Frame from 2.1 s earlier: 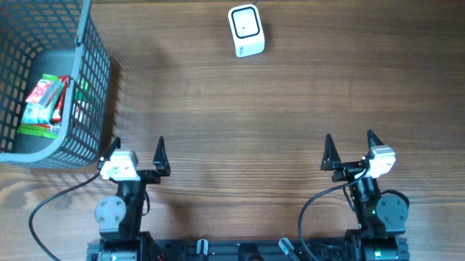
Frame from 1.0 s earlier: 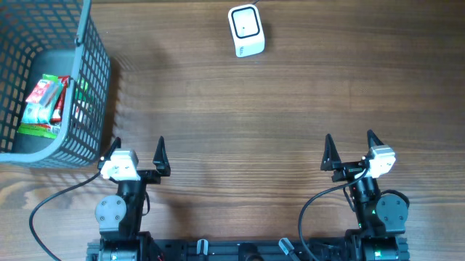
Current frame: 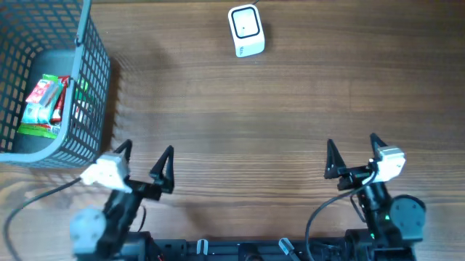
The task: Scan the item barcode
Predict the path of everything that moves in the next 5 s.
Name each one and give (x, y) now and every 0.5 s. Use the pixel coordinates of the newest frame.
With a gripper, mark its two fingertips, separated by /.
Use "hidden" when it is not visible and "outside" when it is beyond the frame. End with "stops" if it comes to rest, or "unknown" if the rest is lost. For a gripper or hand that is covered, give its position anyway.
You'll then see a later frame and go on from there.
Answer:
green-lidded jar: (80, 100) (80, 100) (80, 101) (79, 101) (76, 101) (74, 101) hidden (111, 41) (279, 109) (287, 118) (285, 116)
left gripper: (129, 140)/(171, 146) (58, 66)/(96, 70) (20, 53)/(44, 55) (47, 106)/(70, 106) (52, 107)/(73, 107) (56, 107)/(76, 107) (60, 88)/(78, 86) (108, 25)/(120, 47) (269, 103)/(292, 106) (237, 97)/(264, 106) (136, 63)/(154, 89)
right gripper: (330, 139)/(373, 133) (324, 117)/(351, 107) (307, 129)/(307, 109) (307, 129)/(307, 109) (307, 129)/(307, 109) (307, 129)/(307, 109) (307, 129)/(307, 109) (324, 118)/(324, 99) (330, 118)/(330, 99) (331, 120)/(327, 101) (332, 117)/(326, 98)

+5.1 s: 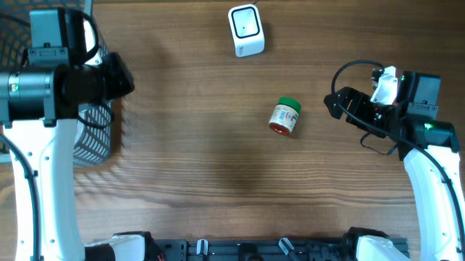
teal packet: hidden hidden hidden hidden (41, 106) (41, 106) (41, 105) (37, 102) (92, 91) (161, 78) (233, 126)
red stick sachet: hidden hidden hidden hidden (58, 100) (58, 100) (58, 100) (50, 99) (107, 88) (180, 75) (248, 123)
left gripper: (116, 57)/(132, 86) (109, 83)/(123, 112) (101, 83)/(116, 110) (99, 84)/(113, 112) (52, 41)/(71, 71) (21, 71)/(45, 72) (32, 96)/(56, 88) (33, 100)/(52, 95) (86, 90)/(108, 87) (154, 78)/(180, 76) (225, 120)/(253, 120)

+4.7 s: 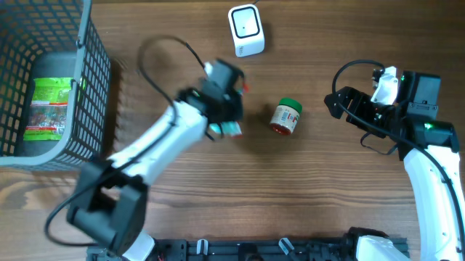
small pink packet: hidden hidden (203, 130) (203, 130) (203, 130) (203, 130) (203, 130) (203, 130) (203, 130) (203, 130) (211, 134)
teal packet: (226, 114) (238, 133) stops
red stick sachet: (239, 109) (254, 133) stops
green Haribo candy bag: (48, 109) (48, 109) (53, 109) (55, 107) (69, 112) (67, 124) (66, 122) (64, 112) (143, 112) (170, 129) (176, 133)
left gripper: (218, 113)/(241, 112) (230, 125)/(260, 125) (81, 12)/(99, 44) (60, 80)/(76, 86) (46, 84)/(62, 104) (23, 43)/(43, 72) (43, 84)/(59, 83) (49, 100)/(58, 88) (141, 89)/(148, 92) (173, 118)/(182, 118) (155, 102)/(165, 119)

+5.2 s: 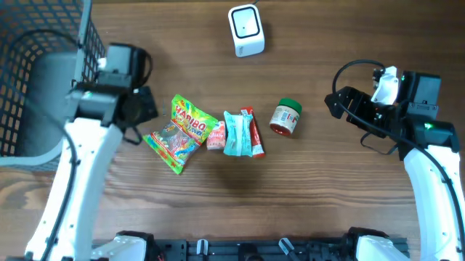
green-lidded jar: (285, 116) (285, 116) (285, 116) (285, 116) (285, 117) (286, 118) (300, 100) (300, 98) (297, 103) (296, 104) (289, 106)
left gripper: (147, 88)/(156, 115) (154, 80)/(164, 108) (161, 71)/(171, 100) stops
right gripper: (332, 117)/(325, 98) (335, 117)/(328, 98) (337, 117)/(330, 99) (291, 94)/(317, 102) (279, 97)/(309, 109) (279, 103)/(304, 113) (293, 87)/(315, 96) (288, 84)/(319, 92) (279, 84)/(320, 91) (281, 94)/(318, 109) (278, 103)/(302, 109)

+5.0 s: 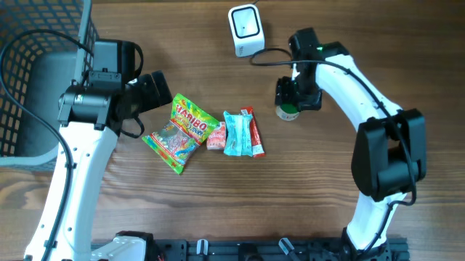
green-lidded jar: (289, 106) (282, 105) (281, 105) (281, 104) (280, 104) (279, 104) (278, 88) (266, 18) (254, 14) (245, 10) (279, 41)
right gripper: (278, 103)/(302, 109) (263, 111)/(298, 112) (264, 110)/(296, 111) (265, 109)/(294, 111) (265, 108)/(294, 111) (261, 106)/(296, 112) (265, 93)/(290, 93) (259, 32)/(273, 13) (245, 24)/(263, 13) (234, 18)/(255, 13) (251, 44)/(276, 41)

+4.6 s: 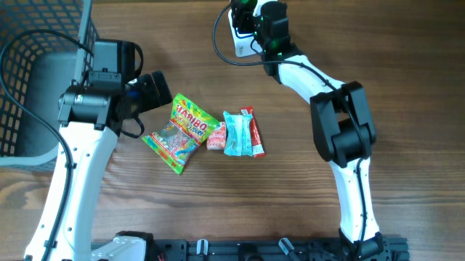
green-lidded jar: (245, 9) (284, 46) (324, 82) (351, 106) stops
red stick sachet: (254, 133) (254, 133) (254, 133) (254, 133) (254, 133) (275, 127) (293, 122) (293, 123) (293, 123) (297, 124) (287, 125)
right gripper: (234, 17)/(255, 12) (254, 48)/(279, 45) (274, 79)/(302, 78) (277, 112)/(302, 111) (254, 138)/(266, 134) (272, 135)/(282, 133) (287, 132)/(301, 132) (284, 133)/(302, 133) (287, 133)/(300, 133) (294, 136)/(302, 136) (293, 139)/(300, 143)

